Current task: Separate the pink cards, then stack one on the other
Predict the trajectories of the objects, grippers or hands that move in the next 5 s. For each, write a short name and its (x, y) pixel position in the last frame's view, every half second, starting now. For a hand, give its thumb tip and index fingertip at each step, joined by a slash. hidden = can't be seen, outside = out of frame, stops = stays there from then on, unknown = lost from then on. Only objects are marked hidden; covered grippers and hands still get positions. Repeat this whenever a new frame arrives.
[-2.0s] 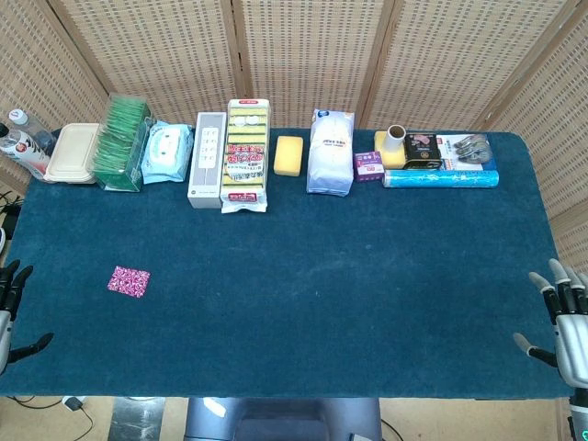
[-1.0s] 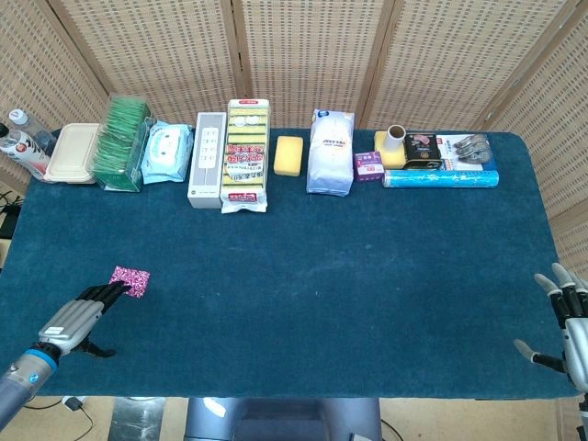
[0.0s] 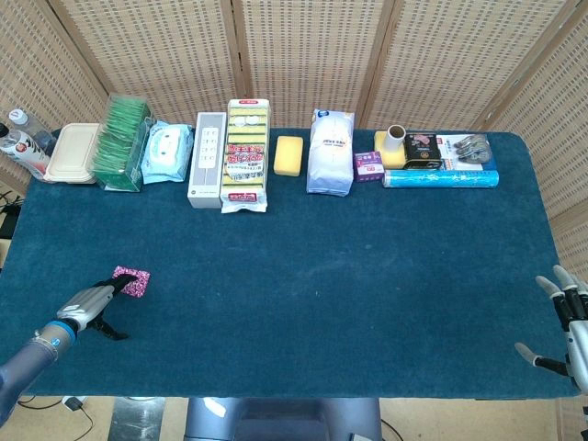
pink patterned card: (130, 282) (136, 283) (136, 283) (136, 283) (143, 283) (157, 284) (174, 286) (179, 287) (183, 288) (187, 289) (190, 292)
pink patterned card: (130, 281) (131, 280) (131, 280) (132, 280) (139, 279) (152, 275) (167, 271) stops
pink patterned card: (129, 281) (130, 281) (130, 281) (130, 281) (138, 279) (152, 275) (167, 271) stops
left robot hand: (128, 336)/(137, 277) (141, 335)/(153, 277) (154, 337)/(170, 279) (137, 334)/(148, 276) (135, 335)/(145, 276) (146, 336)/(159, 279) (163, 338)/(179, 279) (177, 340)/(197, 281) (187, 344)/(206, 286) (200, 350)/(221, 292) (202, 350)/(224, 289)

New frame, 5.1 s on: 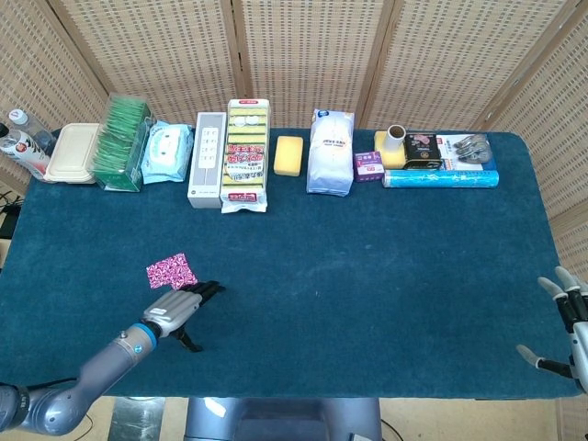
pink patterned card: (168, 270) (168, 270) (168, 270) (168, 270) (168, 270) (170, 270) (182, 265) (192, 264) stops
left robot hand: (201, 349)/(224, 289) (184, 340)/(203, 281) (193, 347)/(213, 289) (200, 351)/(222, 291) (182, 333)/(200, 274) (166, 329)/(182, 271) (179, 324)/(195, 267) (191, 319)/(209, 263) (194, 320)/(212, 263) (183, 319)/(202, 263) (192, 322)/(213, 267)

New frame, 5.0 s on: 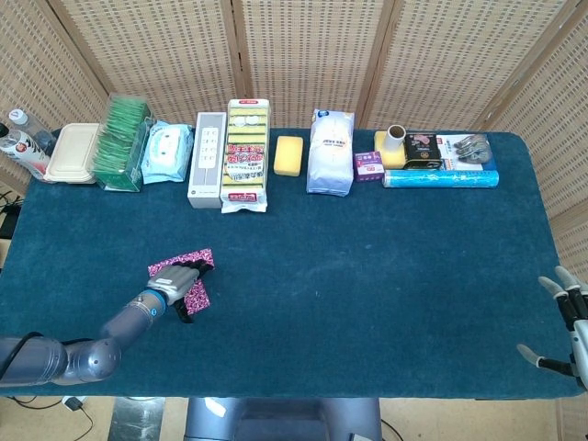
pink patterned card: (195, 264) (201, 264) (201, 264) (203, 264) (212, 263) (226, 263) (243, 272) stops
left robot hand: (192, 322)/(213, 267) (204, 322)/(226, 266) (206, 322)/(227, 266) (188, 326)/(210, 270) (198, 324)/(218, 270) (213, 324)/(233, 270) (229, 333)/(253, 277) (204, 318)/(225, 259) (183, 307)/(206, 256) (170, 301)/(194, 269) (173, 303)/(202, 275)

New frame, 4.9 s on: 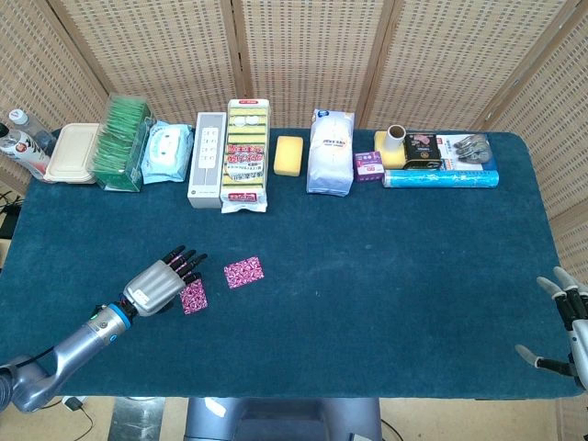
pink patterned card: (192, 294) (192, 294) (192, 294) (192, 295) (190, 296) (196, 292) (201, 282) (221, 279) (239, 274) stops
left robot hand: (172, 303)/(200, 275) (177, 305)/(207, 279) (182, 306)/(212, 281) (181, 306)/(210, 282) (180, 308)/(208, 285) (185, 301)/(209, 274) (190, 296)/(210, 261) (213, 295)/(224, 264) (228, 289)/(232, 261) (240, 281)/(240, 257) (239, 284)/(236, 261)

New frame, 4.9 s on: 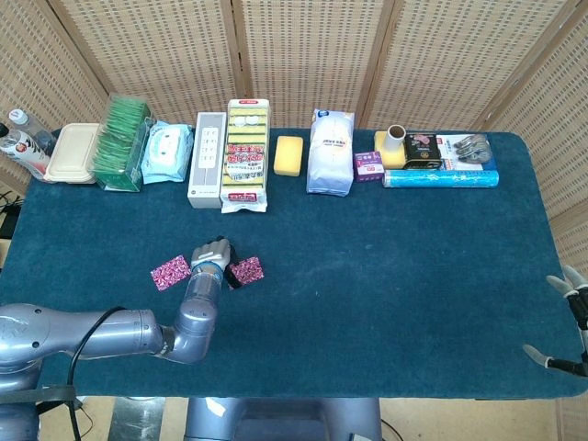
left robot hand: (239, 285)/(236, 262) (238, 282)/(234, 259) (239, 279)/(232, 255) (238, 279)/(231, 255) (237, 280)/(231, 254) (233, 283)/(227, 255) (234, 288)/(229, 260) (233, 288)/(229, 259) (204, 282)/(201, 252) (175, 279)/(173, 247) (169, 286)/(169, 252)

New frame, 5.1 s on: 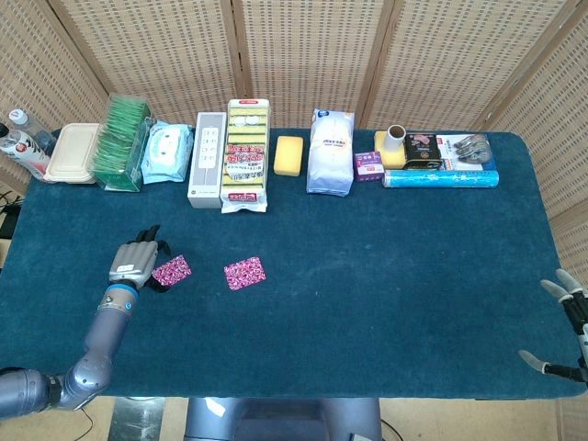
left robot hand: (168, 289)/(169, 254) (169, 280)/(155, 249) (180, 280)/(166, 250) (186, 280)/(172, 250) (189, 284)/(176, 253) (195, 288)/(183, 257) (199, 297)/(193, 262) (179, 290)/(178, 251) (163, 287)/(165, 246) (164, 291)/(168, 251) (166, 289)/(168, 257)

